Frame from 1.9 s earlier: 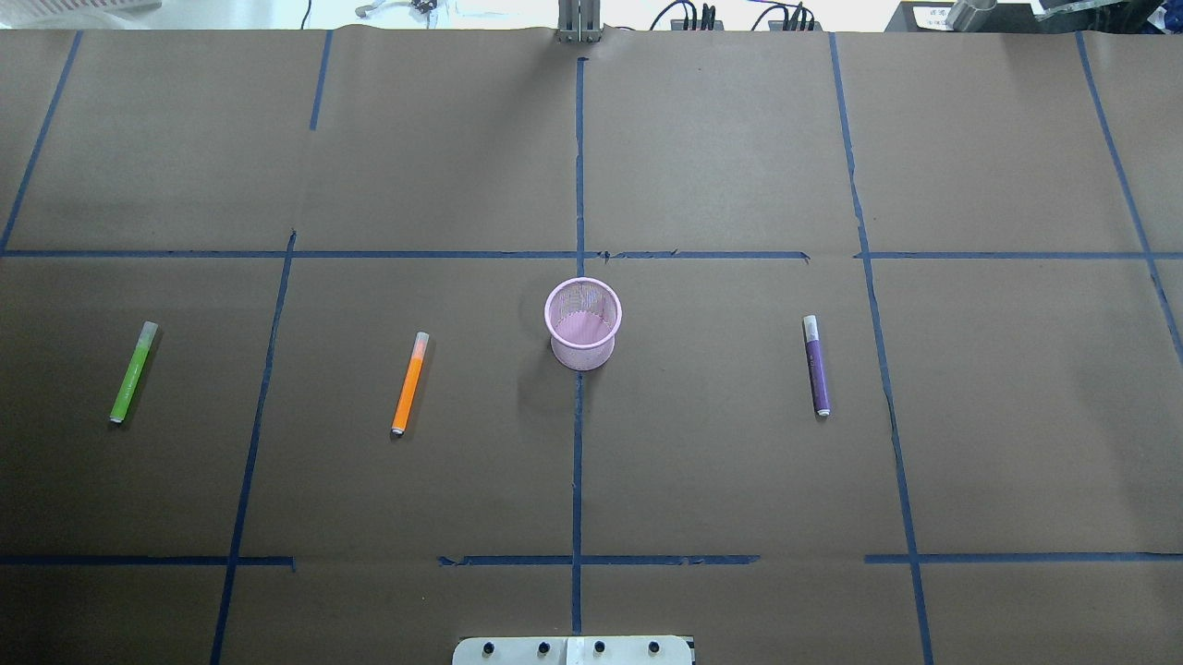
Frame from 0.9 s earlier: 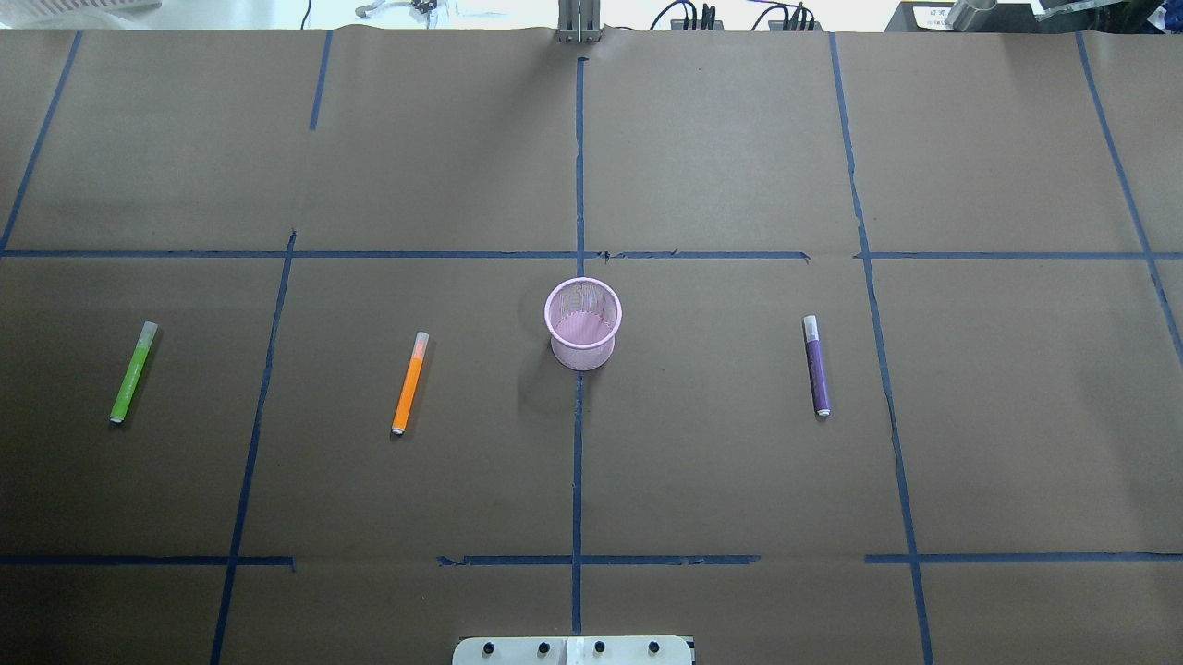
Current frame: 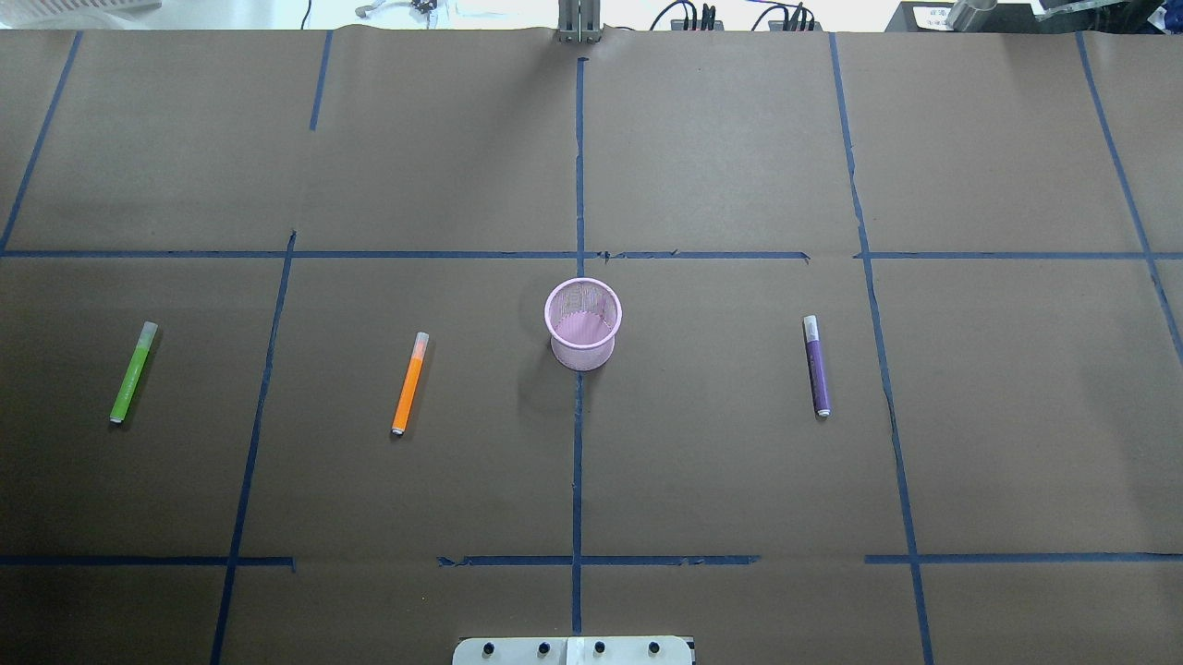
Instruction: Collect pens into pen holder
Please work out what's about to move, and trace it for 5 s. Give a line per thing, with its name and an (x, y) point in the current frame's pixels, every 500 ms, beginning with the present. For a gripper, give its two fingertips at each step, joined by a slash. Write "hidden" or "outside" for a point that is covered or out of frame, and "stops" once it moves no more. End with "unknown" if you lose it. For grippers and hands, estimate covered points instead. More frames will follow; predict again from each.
green pen: (133, 373) (133, 373) (133, 373) (133, 373) (133, 373) (133, 373) (133, 373) (132, 374) (141, 366) (221, 300) (357, 271)
robot's left gripper: outside outside (29, 349)/(87, 365) (70, 353)/(134, 367) (94, 345)/(156, 358) (112, 350)/(151, 359) (120, 350)/(152, 358) (129, 355)/(150, 360) (145, 349)/(155, 352) (227, 284)/(238, 288) (367, 248)/(377, 254)

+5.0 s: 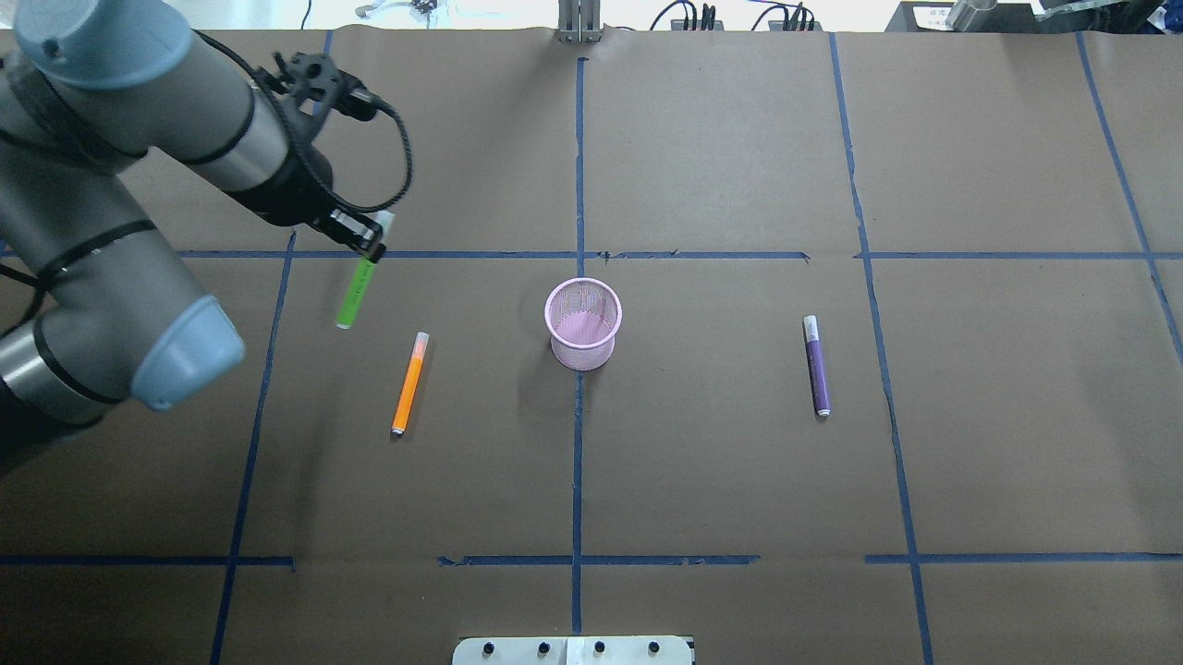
green pen: (364, 270) (519, 284) (569, 283) (595, 294) (593, 311) stops
robot's left gripper: (376, 250)/(386, 256) (523, 266)/(534, 274) (576, 260)/(588, 269) (597, 257)/(611, 267) (581, 254)/(617, 281) (542, 214)/(584, 245) (434, 183)/(495, 206) (416, 182)/(481, 203) stops

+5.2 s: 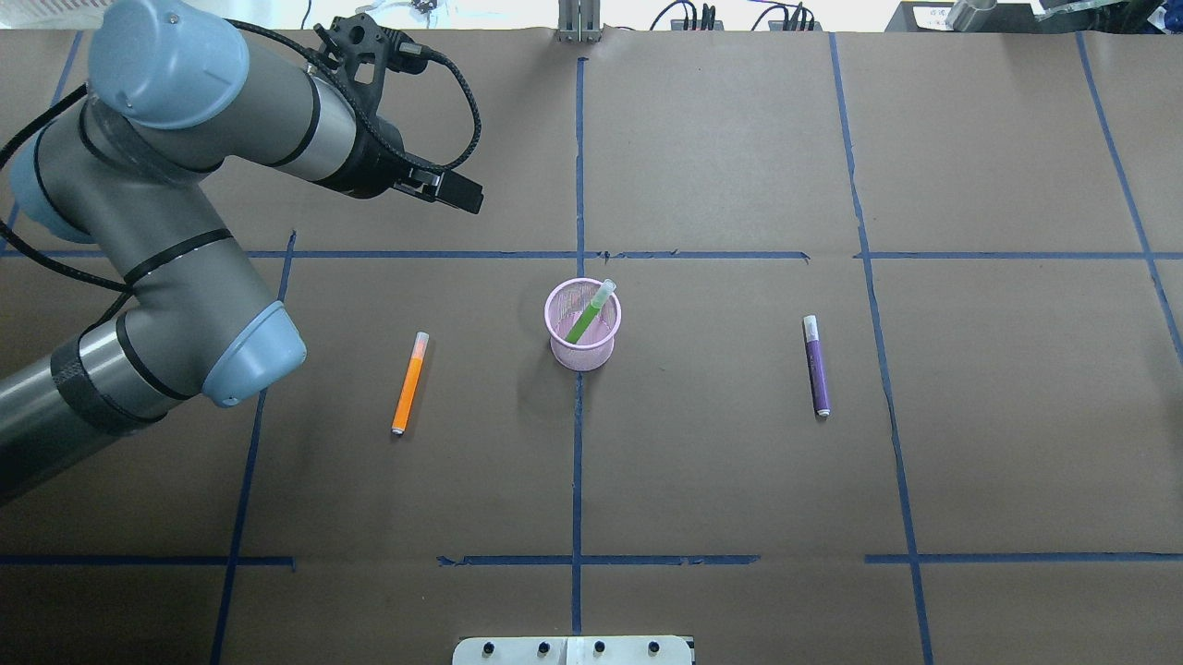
robot's left gripper: (412, 182)/(477, 204) (408, 185)/(473, 208) (406, 186)/(471, 208) (404, 186)/(469, 209) (397, 188)/(461, 211) (393, 188)/(458, 211) stops

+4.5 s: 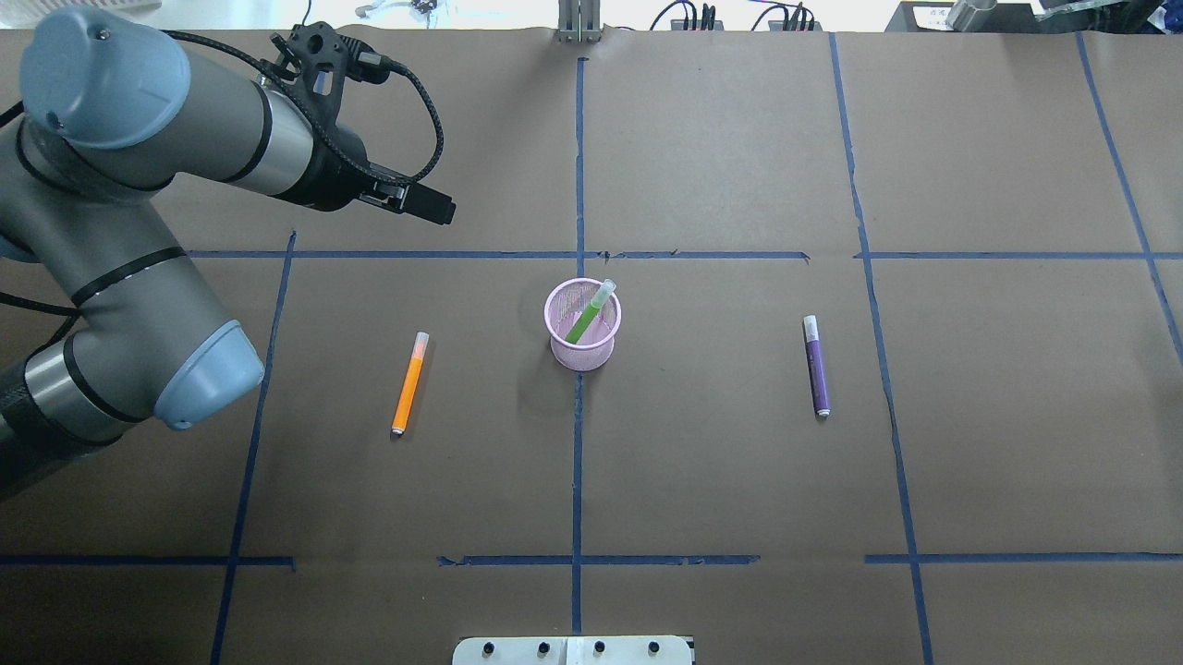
yellow pen: hidden hidden (1176, 235) (1035, 174) (836, 156) (643, 214) (592, 247) (582, 284) (589, 312) stops
robot's left gripper: (385, 190)/(449, 214) (384, 187)/(449, 211) (383, 186)/(449, 210) (382, 185)/(447, 209) (382, 186)/(447, 210) (381, 187)/(446, 211) (382, 188)/(447, 211) (382, 187)/(447, 211) (382, 193)/(447, 216) (385, 253)/(449, 270) (374, 330)/(439, 341)
robot's right gripper: outside outside (1177, 238)/outside (1033, 173)/(1044, 169) (816, 153)/(829, 152) (632, 215)/(647, 216) (582, 244)/(596, 246) (562, 260)/(585, 262) (561, 263)/(592, 265) (576, 227)/(615, 232) (645, 195)/(693, 206)

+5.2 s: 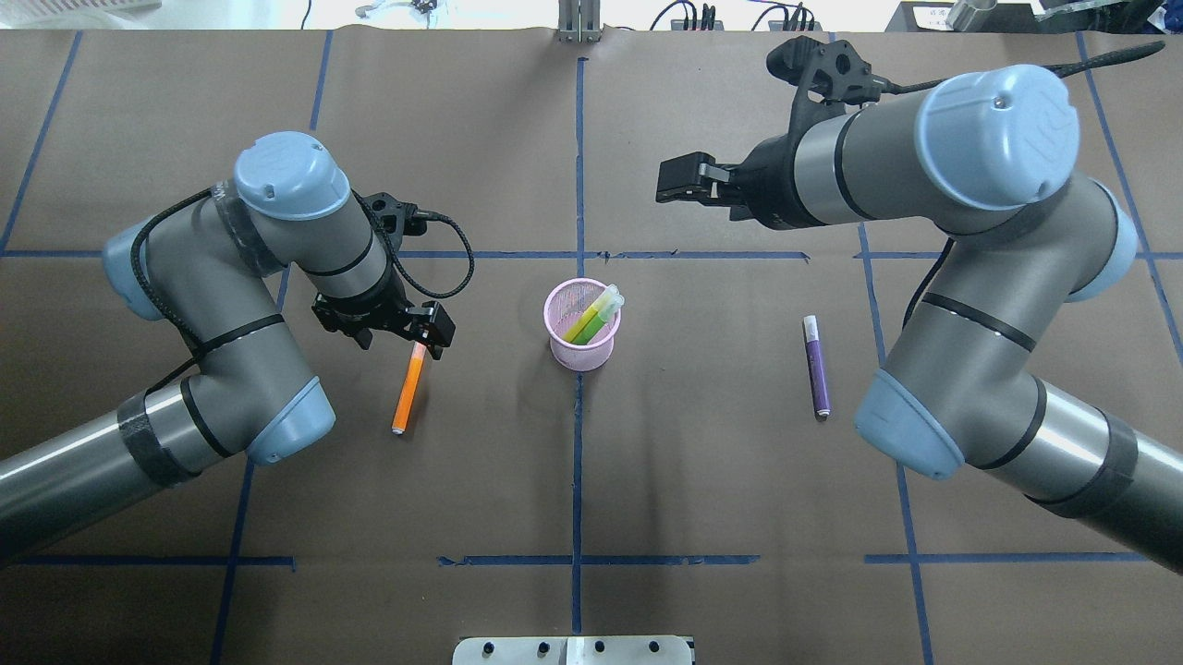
orange pen: (410, 382) (410, 382) (410, 382) (410, 382) (409, 381) (416, 374) (465, 332) (514, 290) (560, 274) (575, 290) (572, 298)
robot's left gripper: (374, 344)/(439, 354) (392, 354)/(452, 362) (394, 359)/(440, 368) (398, 362)/(432, 370) (406, 367)/(421, 370) (413, 364)/(424, 366) (459, 315)/(471, 317) (512, 246)/(525, 246) (553, 256)/(566, 256) (566, 271)/(581, 271) (549, 269)/(603, 270)
robot's right gripper: (662, 195)/(725, 211) (687, 206)/(757, 224) (688, 209)/(758, 227) (687, 209)/(758, 227) (688, 210)/(758, 227) (688, 209)/(759, 226) (696, 215)/(767, 231) (712, 234)/(781, 250) (744, 239)/(813, 255) (760, 234)/(828, 251) (762, 235)/(830, 251)

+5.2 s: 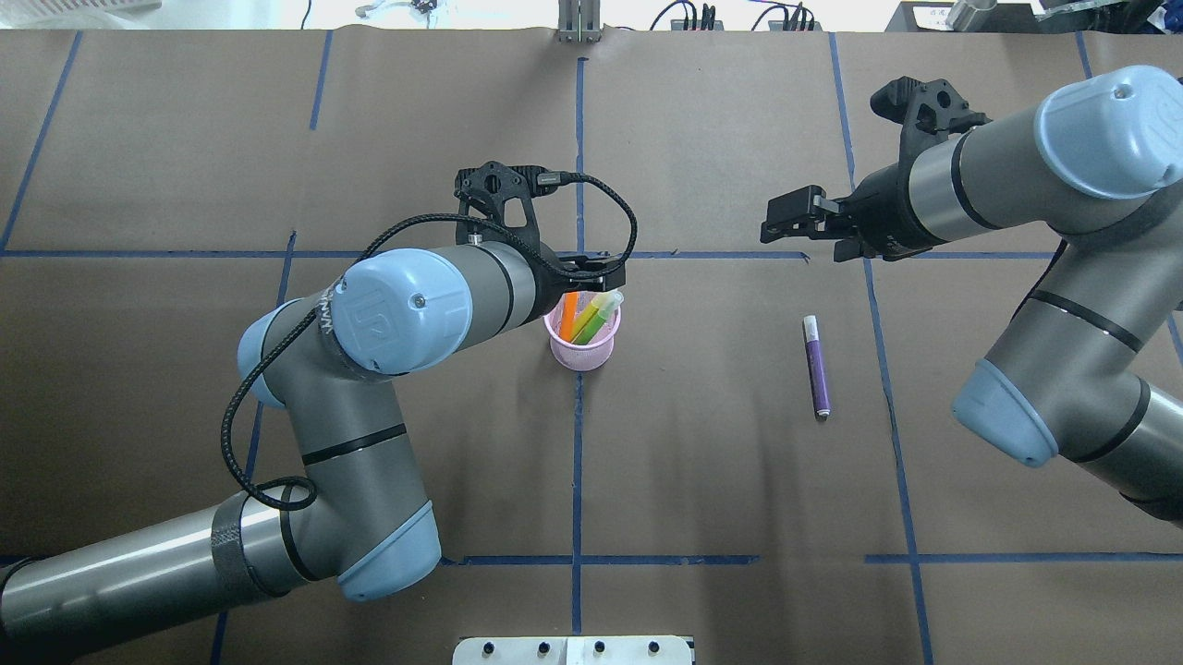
purple pen: (817, 366) (817, 366) (817, 366) (817, 366) (817, 366) (817, 366) (817, 366) (815, 364) (812, 361) (762, 327) (681, 281)
robot's left gripper: (545, 265)/(610, 266) (534, 243)/(600, 242) (502, 230)/(569, 227) (497, 230)/(565, 227) (490, 236)/(557, 234) (489, 237)/(557, 235) (489, 236)/(556, 234) (488, 236)/(556, 234) (488, 236)/(555, 234) (487, 235)/(554, 233) (458, 244)/(524, 243)
robot's right gripper: (764, 236)/(832, 253) (780, 263)/(845, 277) (800, 317)/(866, 319) (798, 340)/(864, 335) (797, 351)/(862, 352) (794, 353)/(857, 357) (788, 365)/(837, 368) (797, 370)/(829, 372) (805, 369)/(818, 369) (754, 335)/(768, 335) (671, 291)/(685, 289)

